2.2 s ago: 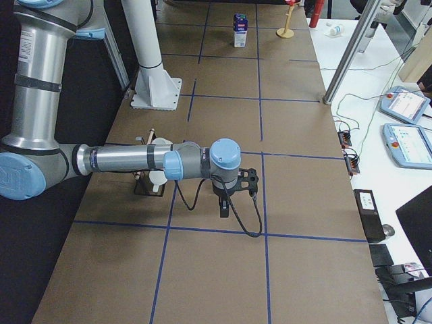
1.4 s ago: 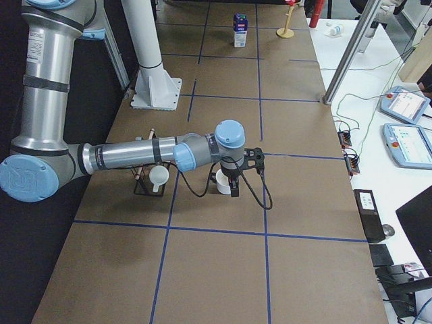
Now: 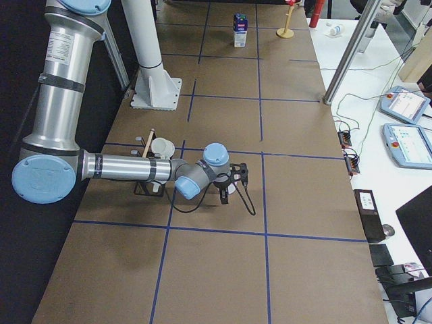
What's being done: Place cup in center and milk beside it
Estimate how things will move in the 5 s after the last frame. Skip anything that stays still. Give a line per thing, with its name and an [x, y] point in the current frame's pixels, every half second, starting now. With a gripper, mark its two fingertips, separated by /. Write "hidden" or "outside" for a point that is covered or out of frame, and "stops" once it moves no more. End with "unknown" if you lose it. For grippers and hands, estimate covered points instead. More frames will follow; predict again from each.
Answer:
white cup with dark handle: [225, 182] [226, 180] [235, 167] [254, 135] [250, 118] [247, 101] [246, 97] stops
robot's right gripper: [225, 183]/[226, 201] [228, 188]/[228, 193] [235, 178]/[235, 179] [257, 139]/[257, 139] [256, 105]/[256, 106] [246, 101]/[246, 101] [247, 103]/[247, 103] [248, 101]/[248, 103] [260, 90]/[259, 101] [269, 102]/[272, 116] [258, 143]/[265, 160]

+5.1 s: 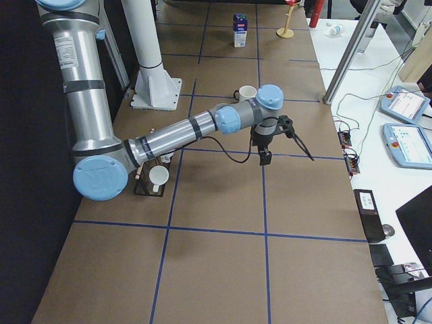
blue and white milk carton: [240, 30] [240, 30] [240, 30] [240, 30] [240, 30] [240, 30] [246, 31] [251, 43] [252, 63] [250, 76] [249, 78]
robot's left gripper: outside outside [250, 4]/[250, 9] [245, 12]/[247, 17] [242, 17]/[242, 23] [241, 20]/[242, 26] [246, 22]/[246, 25] [254, 28]/[255, 31] [254, 53]/[254, 57] [252, 67]/[252, 72] [251, 69]/[252, 74]
robot's right gripper: [254, 147]/[261, 165] [223, 181]/[227, 202] [220, 183]/[224, 205] [220, 184]/[224, 206] [221, 185]/[224, 207] [221, 185]/[224, 207] [221, 185]/[224, 207] [220, 185]/[223, 207] [220, 186]/[223, 208] stops

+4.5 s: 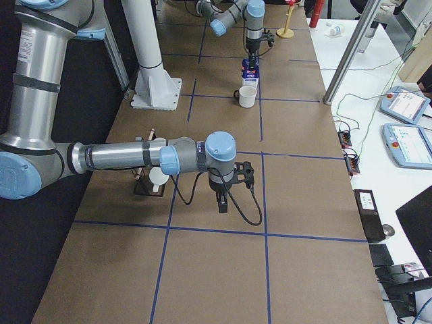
robot's left gripper: [252, 67]/[252, 71] [251, 69]/[252, 74] [253, 59]/[253, 68] [256, 34]/[254, 42] [256, 8]/[252, 15] outside/[240, 3] outside/[229, 2] stops
robot's right gripper: [220, 188]/[222, 209] [219, 189]/[222, 210] [219, 189]/[222, 211] [219, 189]/[222, 211] [218, 192]/[220, 214] [214, 194]/[216, 217] stops

